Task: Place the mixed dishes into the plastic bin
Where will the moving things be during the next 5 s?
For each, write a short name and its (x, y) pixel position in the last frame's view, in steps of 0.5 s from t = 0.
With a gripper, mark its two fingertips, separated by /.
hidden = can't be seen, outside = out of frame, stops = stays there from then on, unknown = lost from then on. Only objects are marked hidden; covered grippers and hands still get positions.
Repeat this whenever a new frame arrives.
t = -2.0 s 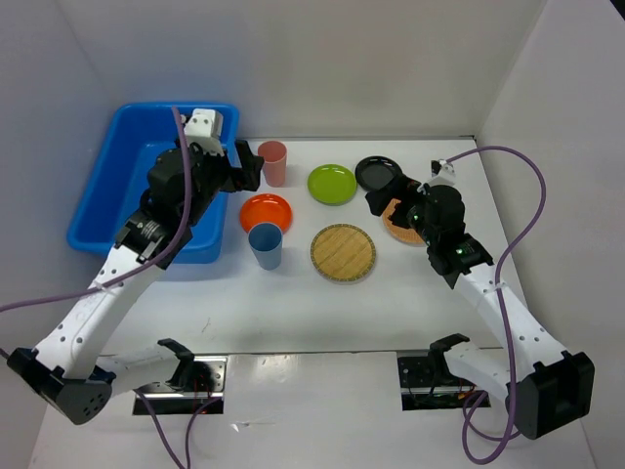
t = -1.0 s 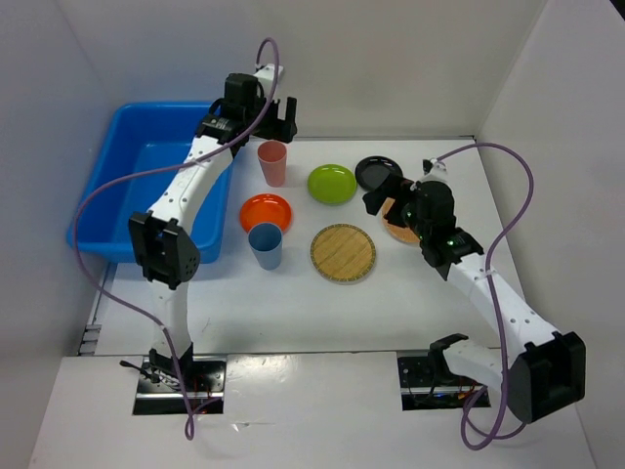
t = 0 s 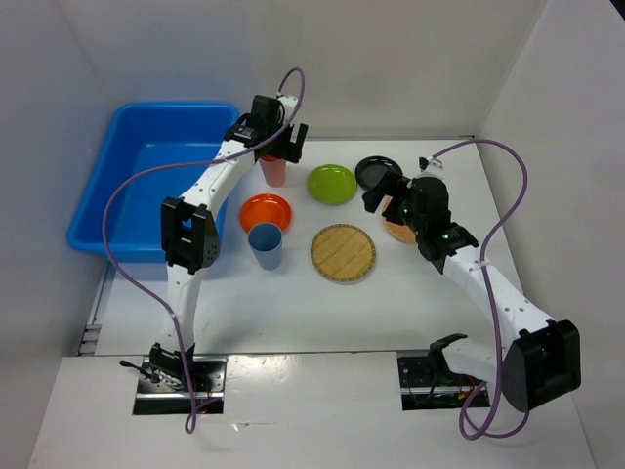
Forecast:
pink cup: (272, 163) (272, 164) (272, 166) (256, 134) (216, 125) (153, 185) (134, 210) (120, 223) (108, 228) (107, 228) hidden
robot's left gripper: (274, 147)/(300, 156) (276, 156)/(297, 162) (284, 158)/(287, 159) (278, 147)/(278, 147) (217, 79)/(217, 79) (158, 174)/(158, 174) (135, 190)/(135, 190) (126, 210)/(126, 210) (115, 214)/(116, 214) (111, 205)/(139, 192) (183, 161)/(215, 163)
robot's right gripper: (365, 195)/(392, 205) (365, 195)/(393, 205) (366, 195)/(394, 205) (366, 194)/(394, 205) (354, 195)/(381, 203) (344, 200)/(371, 205) (342, 199)/(369, 202) (344, 201)/(371, 205) (358, 203)/(386, 213) (348, 211)/(370, 216) (347, 195)/(375, 201)

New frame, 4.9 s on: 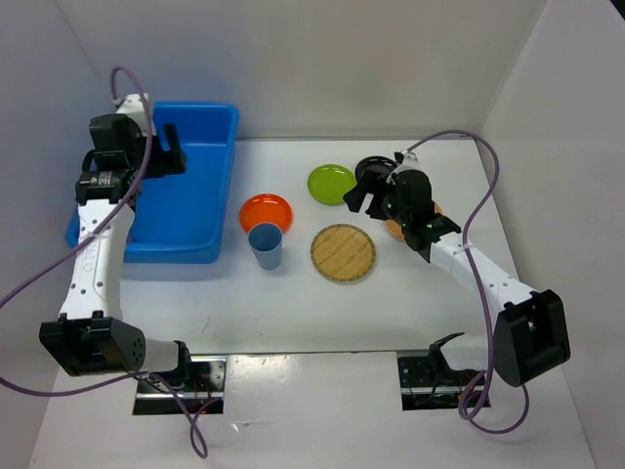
blue cup: (266, 245) (266, 245) (266, 245) (267, 243) (268, 226) hidden hidden (96, 203) (95, 203) (98, 210) (101, 216)
robot's left gripper: (151, 160)/(185, 156) (260, 199)/(284, 213) (272, 225)/(295, 240) (278, 242)/(287, 248) (280, 232)/(280, 232) (190, 158)/(190, 158) (103, 184)/(103, 184) (102, 200)/(102, 200) (100, 196)/(100, 196) (107, 200)/(107, 200) (111, 207)/(111, 207)
robot's right gripper: (345, 196)/(371, 202) (361, 190)/(389, 201) (376, 194)/(404, 208) (376, 197)/(403, 212) (377, 198)/(404, 213) (368, 206)/(395, 219) (361, 215)/(388, 224) (359, 217)/(385, 226) stops

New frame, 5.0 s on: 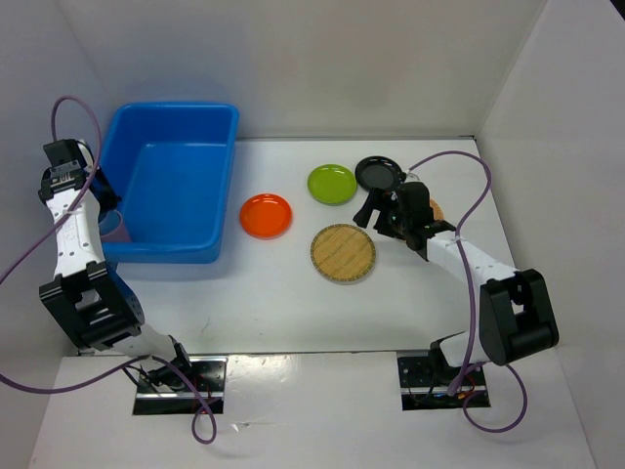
yellow bamboo plate: (343, 253) (343, 253) (343, 253) (343, 253) (342, 253) (338, 249) (347, 229) (353, 216) (344, 220) (333, 217) (327, 213)
robot's left gripper: (111, 207)/(111, 207) (109, 215)/(118, 211) (97, 191)/(119, 182) (180, 144)/(207, 151) (205, 159)/(225, 168) (215, 159)/(232, 168) (237, 172)/(251, 179) (282, 193)/(281, 199) (298, 198)/(294, 202) (315, 202)/(310, 207) (315, 208)/(315, 208)
robot's right gripper: (356, 218)/(382, 226) (354, 218)/(381, 227) (353, 220)/(380, 229) (365, 233)/(389, 245) (360, 255)/(377, 266) (354, 257)/(359, 261) (361, 250)/(361, 250) (378, 221)/(378, 221) (371, 221)/(371, 221) (361, 219)/(361, 219) (356, 212)/(356, 212)

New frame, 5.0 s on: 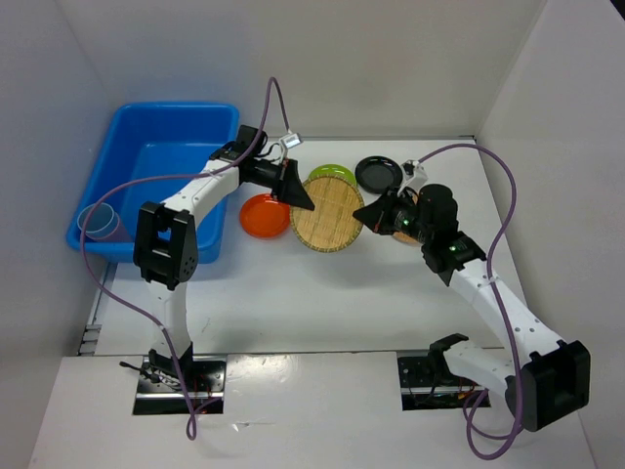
yellow bamboo plate: (327, 213) (264, 138) (191, 131) (178, 146) (188, 153) (193, 159) stops
orange woven plate: (413, 218) (413, 218) (413, 218) (413, 218) (413, 218) (413, 218) (412, 217) (406, 214) (387, 216) (359, 229) (340, 244)
robot's left gripper: (315, 208)/(315, 208) (283, 147)/(283, 147) (175, 137)/(175, 137) (174, 151)/(174, 151) (180, 165)/(183, 157) (181, 178)/(191, 154) (178, 176)/(185, 149) (173, 154)/(178, 126) (186, 134)/(195, 112) (240, 152)/(254, 148) (283, 202)/(295, 199)
robot's right gripper: (356, 212)/(356, 212) (366, 190)/(390, 199) (401, 207)/(421, 229) (420, 218)/(434, 246) (407, 234)/(420, 261) (402, 228)/(411, 251) (406, 229)/(411, 247) (412, 236)/(412, 238) (406, 235)/(407, 236) (381, 237)/(381, 238) (365, 243)/(366, 243)

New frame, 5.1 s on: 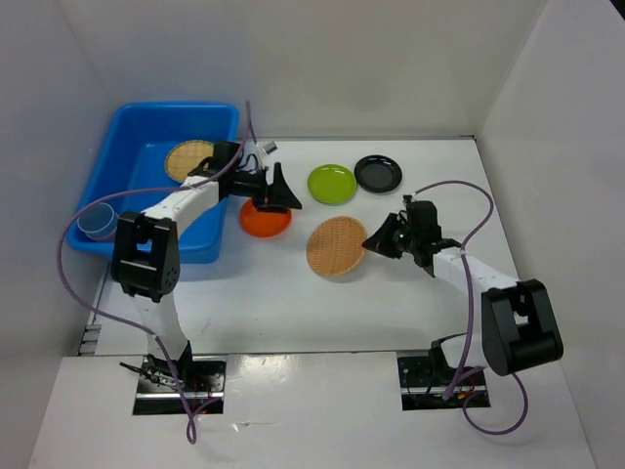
orange woven plate: (337, 246) (326, 253) (321, 257) (316, 259) (312, 251) (259, 154) (164, 131) (176, 148) (186, 156) (199, 155) (202, 158)
robot's left gripper: (288, 211)/(301, 207) (294, 232)/(312, 229) (287, 249)/(306, 246) (291, 259)/(299, 257) (290, 252)/(293, 252) (240, 154)/(240, 154) (149, 140)/(149, 140) (163, 160)/(163, 160) (172, 161)/(172, 161) (188, 167)/(188, 167) (184, 177)/(193, 164)
robot's right gripper: (364, 244)/(364, 245) (354, 249)/(355, 249) (350, 255)/(351, 255) (345, 255)/(345, 255) (342, 251)/(344, 252) (362, 177)/(383, 183) (359, 192)/(382, 203) (356, 190)/(377, 204) (392, 173)/(409, 192) stops

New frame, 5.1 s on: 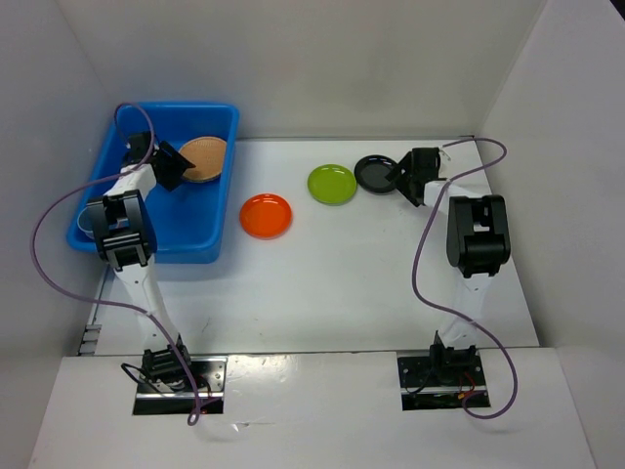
black plate: (378, 174) (378, 174) (377, 175) (358, 162) (334, 154) (325, 167) (264, 147) (183, 125) (195, 153) (198, 160) (201, 160)
robot's left gripper: (183, 180)/(194, 166) (162, 147)/(187, 130) (158, 115)/(186, 101) (259, 147)/(276, 146) (291, 170)/(303, 170) (311, 175)/(315, 175) (288, 156)/(289, 156) (182, 131)/(182, 129) (196, 166)/(197, 164) (190, 169)/(200, 146) (181, 170)/(203, 152)
robot's right gripper: (390, 178)/(408, 195) (393, 180)/(400, 189) (394, 182)/(394, 182) (394, 160)/(394, 160) (362, 156)/(362, 156) (351, 169)/(351, 169) (345, 162)/(370, 170) (339, 182)/(362, 191) (338, 180)/(359, 191) (336, 186)/(357, 196) (335, 189)/(355, 198)

